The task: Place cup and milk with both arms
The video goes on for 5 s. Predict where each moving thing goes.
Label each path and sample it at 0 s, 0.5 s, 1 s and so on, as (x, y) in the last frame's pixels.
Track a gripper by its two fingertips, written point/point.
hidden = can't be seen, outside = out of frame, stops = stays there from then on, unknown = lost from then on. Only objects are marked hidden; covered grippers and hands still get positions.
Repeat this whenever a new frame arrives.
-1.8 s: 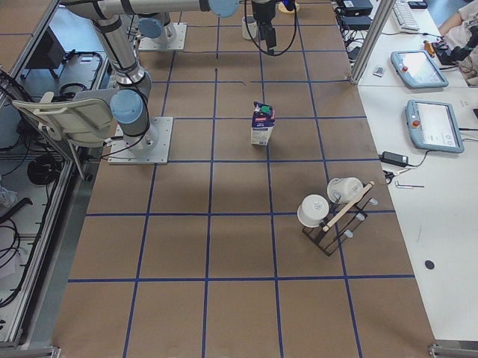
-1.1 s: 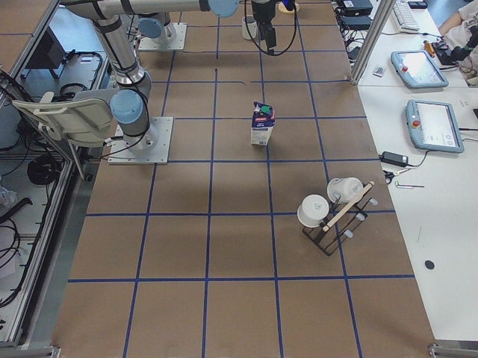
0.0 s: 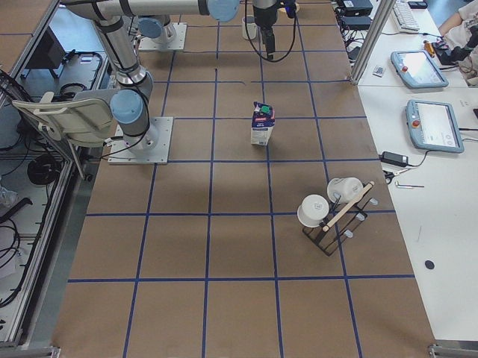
blue and white milk carton: (262, 125) (262, 125) (262, 125) (262, 125) (262, 125) (262, 125) (262, 125) (262, 125) (262, 125) (261, 116) (260, 103)
white cup: (249, 28) (249, 28) (249, 28) (249, 28) (249, 28) (249, 28) (249, 28) (249, 28) (254, 25) (250, 32) (240, 47)
robot's left gripper: outside outside outside outside outside (255, 8)/(252, 16) (252, 20)/(248, 29) (250, 27)/(249, 31) (254, 26)/(254, 26) (255, 29)/(255, 29) (243, 47)/(243, 48)
robot's right gripper: (266, 45)/(271, 60) (267, 46)/(270, 60) (267, 46)/(270, 61) (269, 45)/(272, 60) (273, 72)/(274, 89) (269, 97)/(269, 114) (263, 106)/(262, 122) (262, 109)/(262, 125) (262, 115)/(262, 122) (264, 106)/(264, 111) (263, 87)/(263, 92)

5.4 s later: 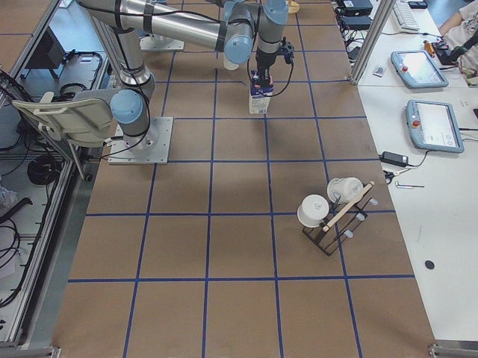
blue and white milk carton: (260, 93) (258, 91) (257, 90) (257, 90) (257, 88) (258, 85) (259, 81) (262, 79) (267, 78) (272, 77) (272, 77)
white cup: (232, 59) (246, 67) (256, 69) (265, 70) (271, 71) (271, 71) (271, 71) (271, 71) hidden hidden hidden
robot's left gripper: (231, 60)/(231, 61) (248, 67)/(248, 68) (266, 73)/(267, 74) (272, 71)/(272, 71) (272, 72)/(272, 73) (277, 61)/(279, 67) (287, 21)/(291, 30) outside outside stops
robot's right gripper: (259, 82)/(260, 87) (257, 80)/(258, 85) (256, 78)/(257, 83) (257, 79)/(257, 83) (257, 79)/(257, 83) (255, 79)/(255, 84) (256, 75)/(256, 79) (261, 66)/(261, 70) (270, 63)/(271, 68) (271, 63)/(272, 70) (277, 51)/(279, 65)

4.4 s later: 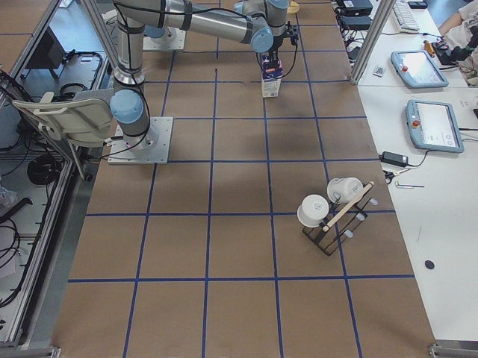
robot's right gripper: (271, 63)/(272, 69) (274, 56)/(276, 68) (290, 46)/(290, 62) (282, 43)/(283, 60) (267, 32)/(268, 49) (266, 34)/(267, 51) (264, 35)/(266, 51) (264, 35)/(266, 51) stops

